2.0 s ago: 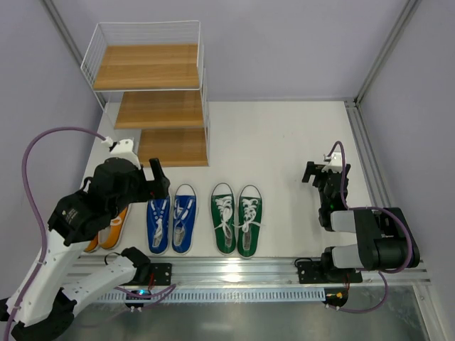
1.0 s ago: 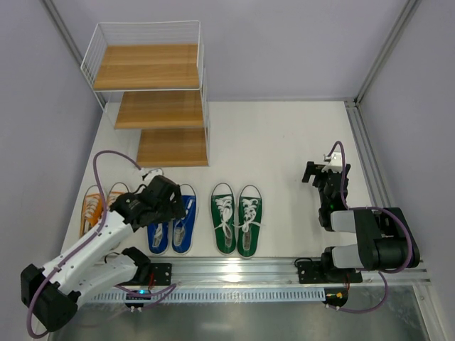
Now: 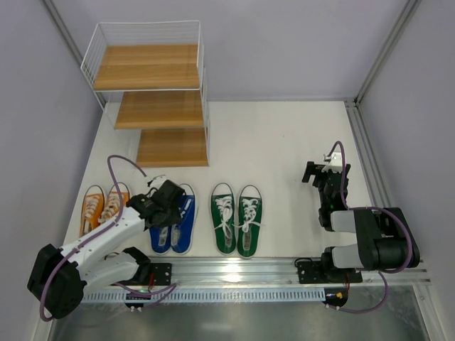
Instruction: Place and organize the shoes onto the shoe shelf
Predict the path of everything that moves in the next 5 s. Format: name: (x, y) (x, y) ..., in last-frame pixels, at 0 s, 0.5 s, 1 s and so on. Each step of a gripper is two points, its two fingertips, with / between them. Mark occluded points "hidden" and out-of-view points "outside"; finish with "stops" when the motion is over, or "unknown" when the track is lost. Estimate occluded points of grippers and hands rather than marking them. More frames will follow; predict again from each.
blue sneaker: (160, 220) (161, 219) (154, 210) (152, 185) (154, 171) (156, 160) (157, 155) (159, 150) stops
blue sneaker: (183, 219) (183, 219) (177, 207) (178, 189) (179, 174) (180, 160) (180, 155) stops
left gripper: (166, 223)/(176, 223) (169, 224)/(175, 224) (161, 213)/(166, 214) (162, 195)/(168, 196) (163, 178)/(169, 179) (164, 163)/(170, 164) (165, 158)/(170, 159) (167, 153)/(172, 154) (163, 153)/(174, 154) (154, 153)/(177, 154) (161, 153)/(179, 153)

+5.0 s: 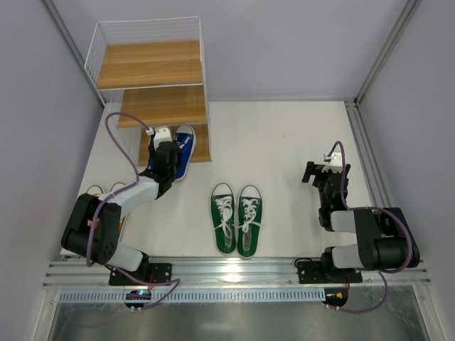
left gripper: (161, 153)/(179, 153) (166, 151)/(179, 152) (169, 148)/(181, 149) (168, 148)/(179, 149) (166, 148)/(178, 149) (167, 147)/(176, 147) (165, 147)/(176, 146) (128, 151)/(150, 142) (114, 158)/(139, 148) (104, 170)/(130, 160) (109, 168)/(136, 157)

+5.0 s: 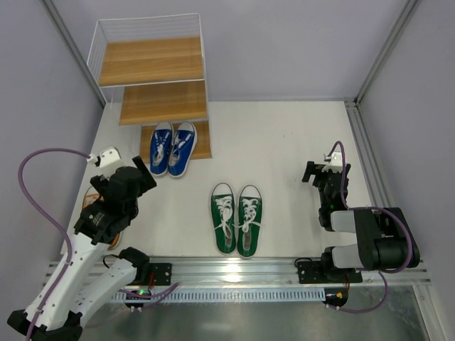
orange sneaker: (92, 218) hidden hidden (92, 218) (92, 218) (92, 218) (94, 218) (127, 209) (139, 195) (126, 150) (133, 136)
orange sneaker: (115, 216) (115, 216) (115, 216) (115, 216) (115, 216) (115, 216) (115, 216) (145, 212) (159, 197) (152, 148) (158, 133)
left gripper: (109, 168)/(136, 157) (93, 169)/(135, 153) (102, 157)/(132, 156) (83, 171)/(107, 169) (89, 187)/(112, 186) (91, 193)/(110, 189) (100, 209)/(106, 209) (130, 212)/(135, 214) (142, 199)/(147, 201) (133, 157)/(138, 158) (140, 140)/(145, 141)

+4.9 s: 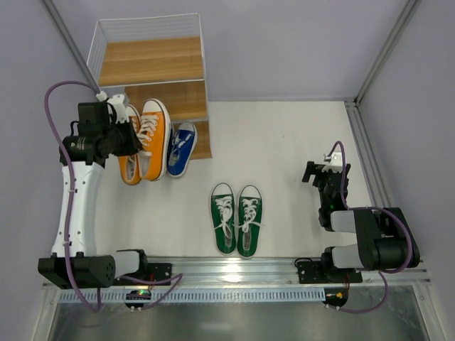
orange sneaker: (130, 144) (142, 113) (143, 103) (144, 99) (142, 100) stops
orange sneaker: (154, 140) (168, 112) (168, 102) (169, 97) stops
left gripper: (136, 148)/(141, 148) (149, 118)/(154, 119) (151, 107)/(156, 108) (141, 85)/(155, 82) (123, 74)/(147, 69) (134, 117)/(158, 110) (145, 135)/(167, 127) (165, 151)/(183, 141) (223, 162)/(245, 154) (238, 170)/(261, 165) (234, 175)/(257, 170)

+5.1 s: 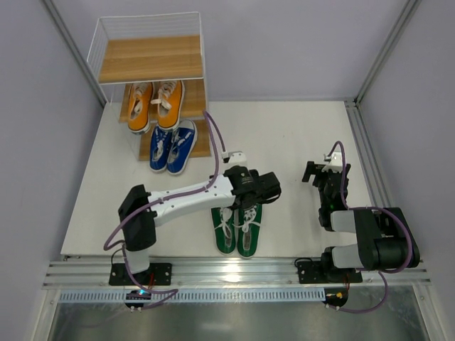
green sneaker: (223, 218) (223, 218) (223, 218) (223, 218) (223, 218) (223, 219) (223, 222) (211, 218) (180, 152) (142, 85) (111, 33)
green sneaker: (250, 221) (250, 221) (250, 221) (250, 221) (250, 221) (249, 222) (246, 225) (236, 223) (214, 159) (180, 90) (148, 35)
left gripper: (233, 175)/(256, 171) (226, 202)/(250, 201) (227, 207)/(251, 207) (227, 217)/(251, 217) (226, 223)/(249, 223) (228, 228)/(245, 228) (231, 230)/(240, 230) (219, 229)/(226, 230) (190, 178)/(198, 180) (158, 113)/(167, 114) (131, 56)/(139, 56)

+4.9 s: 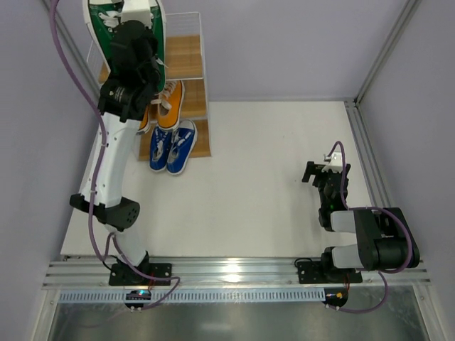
green sneaker: (109, 30) (130, 54) (137, 63) stops
green sneaker: (146, 33) (162, 55) (167, 63) stops
left gripper: (129, 55)/(138, 55) (141, 61)/(150, 61) (121, 34)/(143, 29) (109, 54)/(138, 44) (118, 134)/(144, 123) (116, 156)/(146, 151) (130, 166)/(156, 161) (141, 167)/(165, 163) (138, 147)/(161, 144) (107, 136)/(128, 139) (121, 128)/(129, 144)

